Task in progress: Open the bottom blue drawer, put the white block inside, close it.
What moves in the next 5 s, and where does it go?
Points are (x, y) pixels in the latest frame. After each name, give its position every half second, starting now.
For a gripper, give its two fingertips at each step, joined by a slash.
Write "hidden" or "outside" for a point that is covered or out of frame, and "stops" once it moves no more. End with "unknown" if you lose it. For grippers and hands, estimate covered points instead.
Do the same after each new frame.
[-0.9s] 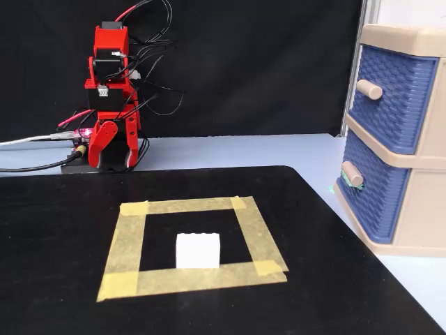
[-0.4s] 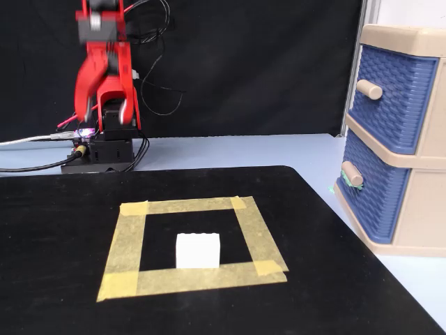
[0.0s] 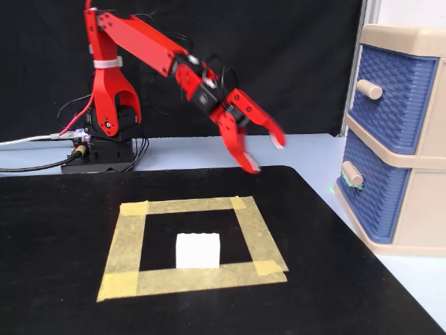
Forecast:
blue drawer with green-marked knob: (417, 181) (417, 181) (417, 181) (365, 179) (344, 180) (340, 180) stops
white block: (198, 251) (198, 251) (198, 251) (198, 251) (198, 251) (198, 251) (198, 251) (198, 251) (199, 249) (203, 240) (267, 154)
red robot gripper: (256, 172)/(282, 146) (327, 193)/(339, 157) (344, 197)/(357, 163) (295, 182)/(308, 163) (234, 168)/(261, 150) (199, 154)/(219, 147) (170, 140)/(178, 147) (181, 186)/(185, 199) (198, 237)/(200, 253) (200, 243)/(201, 262) (259, 165)/(276, 163)

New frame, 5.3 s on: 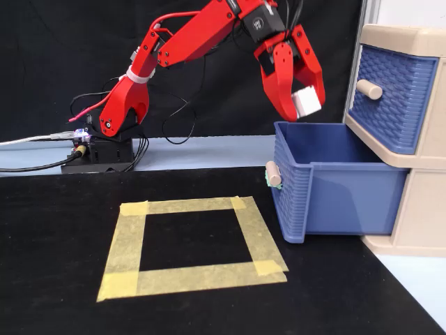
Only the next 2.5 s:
blue drawer with green-marked knob: (340, 180) (340, 180) (369, 180) (396, 181) (407, 181) (417, 181)
red robot gripper: (294, 119)/(321, 103) (267, 91)/(301, 75) (280, 138)/(316, 125) (258, 174)/(294, 165) (169, 163)/(206, 159) (97, 155)/(136, 154)

